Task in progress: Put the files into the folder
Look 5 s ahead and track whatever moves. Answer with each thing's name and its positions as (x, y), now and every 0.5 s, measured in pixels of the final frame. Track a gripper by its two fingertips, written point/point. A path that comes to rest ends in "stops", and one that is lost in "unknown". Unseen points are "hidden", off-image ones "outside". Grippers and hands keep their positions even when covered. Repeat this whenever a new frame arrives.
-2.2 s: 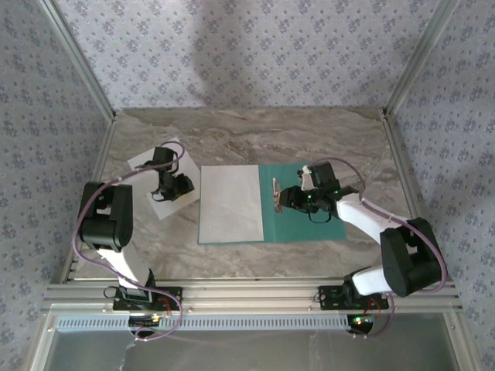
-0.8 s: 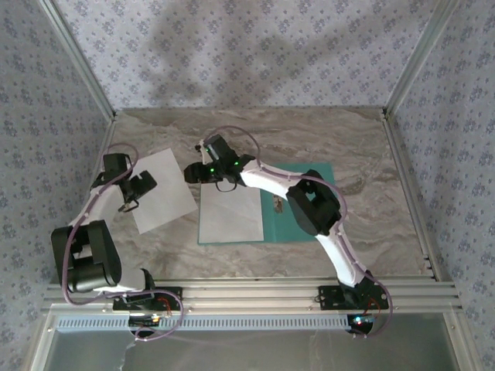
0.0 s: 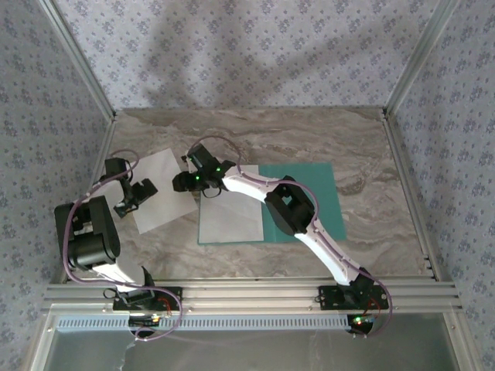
robot's left gripper: (130, 208)/(151, 192) (130, 208)/(151, 192) (132, 207)/(152, 190) (134, 203)/(153, 187) (133, 206)/(153, 190) (133, 206)/(153, 190) (134, 206)/(153, 190) (136, 205)/(155, 189) (142, 204)/(158, 190) (147, 203)/(158, 192) (151, 201)/(158, 193)

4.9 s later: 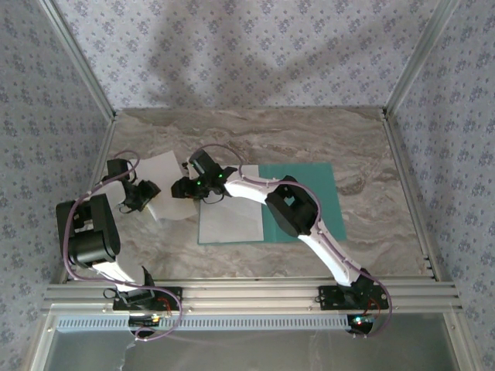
white paper sheet: (164, 186) (166, 183) (169, 175) (181, 159) (211, 147) (239, 151) (259, 163) (258, 167) (258, 170) stops
robot's left gripper: (149, 202)/(157, 193) (155, 194)/(160, 187) (169, 185)/(174, 179) (180, 170)/(185, 165) (210, 159)/(214, 154) (243, 156)/(247, 153) (246, 170)/(250, 166) (242, 175)/(246, 171) (242, 178)/(246, 174) stops
robot's right gripper: (173, 194)/(182, 195) (198, 163)/(206, 166) (244, 166)/(249, 174) (267, 165)/(269, 175) (272, 167)/(270, 180) (273, 167)/(269, 181) (274, 166)/(270, 176) (274, 167)/(270, 175) (272, 170)/(270, 177) (271, 173)/(269, 178) (269, 176)/(268, 179)

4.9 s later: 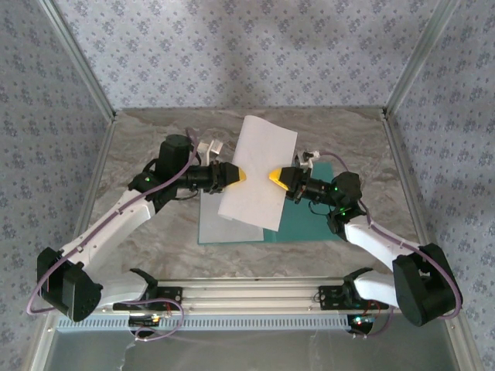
white paper sheet: (258, 173) (258, 175) (261, 176) (275, 185) (306, 204) (306, 201) (288, 190) (270, 185) (278, 205) (280, 209) (278, 209)
teal folder with metal clip: (269, 202) (269, 202) (269, 202) (269, 202) (269, 202) (268, 202) (248, 205) (246, 206) stops
robot's left gripper: (242, 181)/(245, 177) (240, 181)/(244, 178) (238, 183)/(245, 177) (227, 184)/(240, 178) (227, 211)/(241, 205) (218, 226)/(233, 220) (192, 223)/(206, 215) (190, 225)/(204, 218) stops
robot's right gripper: (269, 175)/(268, 179) (268, 178)/(267, 180) (267, 182)/(267, 182) (283, 182)/(283, 182) (306, 202)/(306, 202) (306, 200)/(306, 200) (289, 190)/(289, 190) (277, 185)/(277, 185) (298, 216)/(298, 216) (298, 213)/(298, 213) (294, 213)/(294, 213)

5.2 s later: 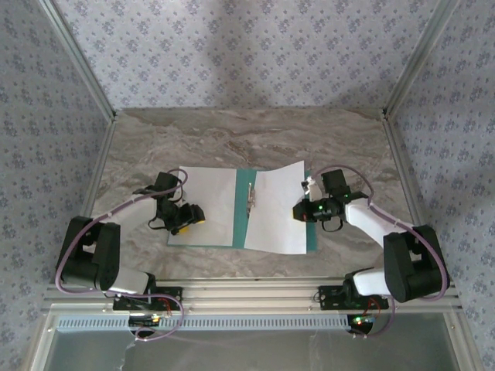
robot's right gripper: (292, 215)/(292, 215) (291, 212)/(291, 212) (290, 208)/(290, 208) (289, 209)/(289, 209) (288, 209)/(288, 209) (289, 208)/(289, 208) (287, 208)/(291, 208) (286, 205)/(295, 206) (286, 207)/(297, 209) (287, 208)/(299, 210) (293, 202)/(311, 204)

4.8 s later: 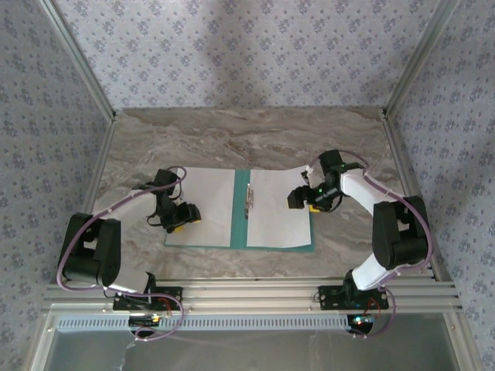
robot's left gripper: (183, 228)/(197, 221) (183, 228)/(197, 221) (183, 224)/(200, 216) (198, 197)/(218, 191) (229, 177)/(245, 176) (240, 181)/(255, 182) (246, 181)/(259, 182) (249, 183)/(262, 184) (251, 184)/(263, 184) (252, 183)/(264, 184) (251, 191)/(262, 192)
robot's right gripper: (289, 207)/(306, 209) (297, 200)/(316, 202) (295, 193)/(312, 195) (292, 193)/(307, 196) (291, 195)/(304, 199) stops

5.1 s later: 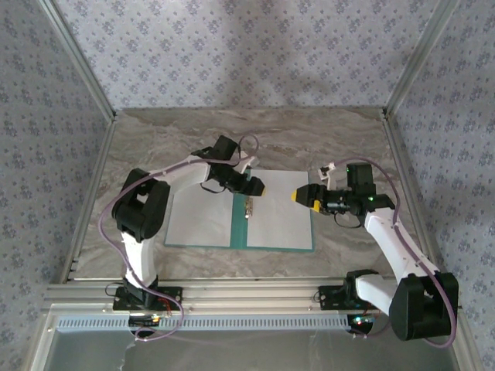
white paper sheet: (279, 209) (279, 209) (280, 208) (281, 208) (293, 206) (302, 202) stops
teal folder with metal clip: (241, 209) (241, 209) (241, 208) (243, 208) (255, 205) (263, 204) stops
robot's left gripper: (252, 193)/(264, 194) (236, 183)/(251, 184) (182, 212)/(196, 208) (178, 220)/(189, 217) (192, 215)/(203, 212) (201, 218)/(212, 214) stops
robot's right gripper: (292, 197)/(302, 202) (292, 197)/(302, 203) (293, 194)/(302, 200) (288, 196)/(298, 203) (281, 192)/(293, 200) (266, 195)/(282, 200) (260, 198)/(273, 199) (262, 197)/(271, 198) (263, 200)/(270, 200) stops

